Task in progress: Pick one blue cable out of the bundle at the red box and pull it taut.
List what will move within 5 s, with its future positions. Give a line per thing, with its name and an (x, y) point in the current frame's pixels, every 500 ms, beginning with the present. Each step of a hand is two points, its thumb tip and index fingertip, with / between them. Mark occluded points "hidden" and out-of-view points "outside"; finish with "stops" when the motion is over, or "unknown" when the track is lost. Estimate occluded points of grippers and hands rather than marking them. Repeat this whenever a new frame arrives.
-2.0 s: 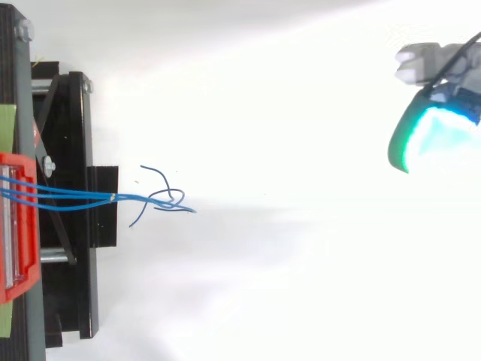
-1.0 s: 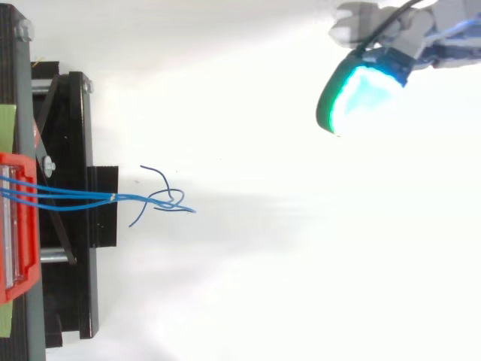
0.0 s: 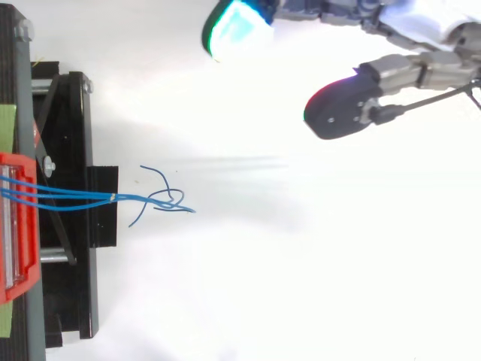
blue cable: (113, 196) (113, 196) (113, 196) (111, 203) (108, 212) (107, 219) (107, 212) (107, 208) stops
blue cable with yellow tag: (101, 198) (101, 198) (101, 198) (100, 204) (97, 213) (96, 219) (96, 213) (96, 210) stops
blue cable: (98, 204) (98, 204) (98, 204) (96, 211) (95, 220) (94, 227) (94, 221) (94, 219) stops
robot hand: (307, 117)/(225, 56) (251, 144)/(181, 94) (195, 172)/(137, 132) (174, 209)/(123, 170) (163, 248)/(118, 207) (151, 264)/(117, 227) (129, 252)/(102, 225) (120, 244)/(95, 222) (118, 239)/(92, 219) (115, 234)/(89, 216) (122, 242)/(94, 220)

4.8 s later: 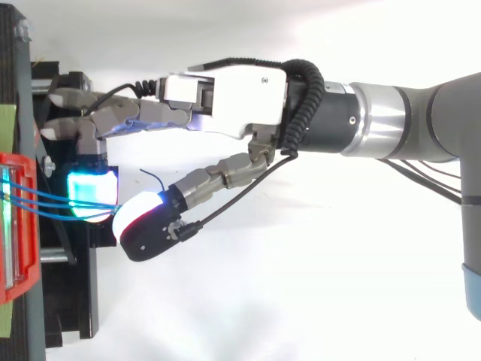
blue cable: (108, 205) (109, 205) (109, 208) (109, 206) (110, 204) (110, 203) (111, 200) (112, 197) (113, 194) stops
blue cable with yellow tag: (96, 208) (96, 208) (96, 211) (97, 209) (98, 207) (98, 206) (98, 204) (99, 202) (99, 199) stops
blue cable: (94, 217) (94, 217) (94, 220) (94, 227) (93, 232) (92, 235) stops
robot hand: (121, 241)/(92, 217) (123, 243)/(95, 225) (120, 242)/(96, 229) (127, 252)/(97, 231) (131, 259)/(99, 232) (127, 254)/(103, 232) (122, 245)/(103, 230) (116, 234)/(101, 226) (111, 224)/(100, 223) (120, 239)/(104, 222) (115, 228)/(109, 222)

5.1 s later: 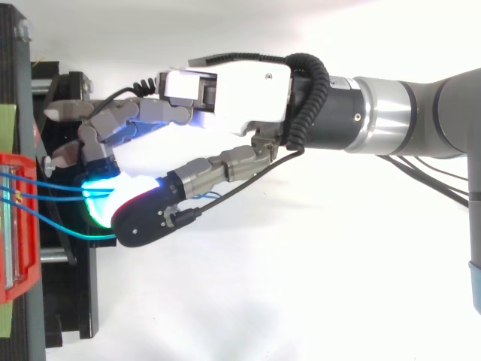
blue cable: (114, 190) (115, 187) (116, 184) (116, 185) (117, 178) (117, 178) (117, 183) stops
blue cable with yellow tag: (101, 196) (101, 194) (101, 190) (101, 190) (101, 189) (101, 190) (99, 197) (90, 205) (91, 205) (92, 203) (93, 202)
robot hand: (113, 224)/(110, 223) (113, 225)/(109, 221) (110, 213)/(104, 218) (104, 201)/(98, 216) (107, 201)/(102, 209) (110, 204)/(104, 207) (115, 214)/(100, 209) (124, 226)/(94, 205) (127, 232)/(93, 207) (122, 226)/(94, 207) (117, 220)/(96, 209)

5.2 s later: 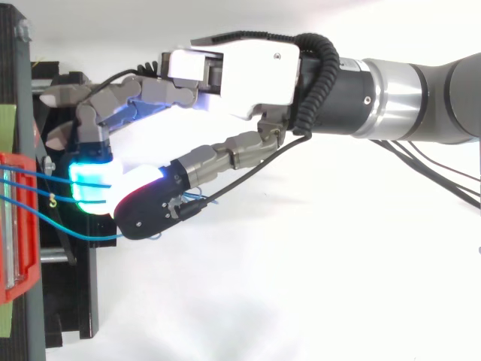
blue cable with yellow tag: (93, 202) (95, 208) (95, 205) (95, 206) (95, 206) (95, 207) (90, 211) stops
robot hand: (115, 217)/(97, 210) (129, 229)/(110, 215) (156, 226)/(135, 210) (158, 229)/(137, 211) (160, 231)/(140, 211) (162, 233)/(142, 212) (179, 247)/(144, 214) (169, 238)/(144, 212) (156, 223)/(146, 210) (153, 223)/(146, 210) (158, 231)/(144, 210)

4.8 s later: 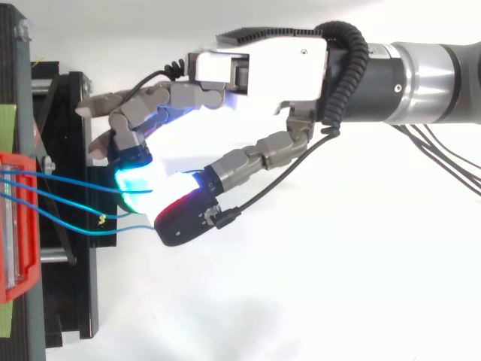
blue cable: (122, 191) (123, 192) (126, 183) (127, 184) (128, 185) (128, 183) (128, 185) (128, 187) (128, 181) (129, 171) (130, 170)
robot hand: (155, 227)/(146, 209) (162, 237)/(141, 211) (147, 209)/(145, 208) (148, 210)/(146, 207) (149, 212)/(146, 206) (151, 210)/(147, 202) (153, 213)/(148, 202) (154, 217)/(148, 205) (158, 212)/(146, 199) (165, 198)/(150, 187) (173, 194)/(163, 184)

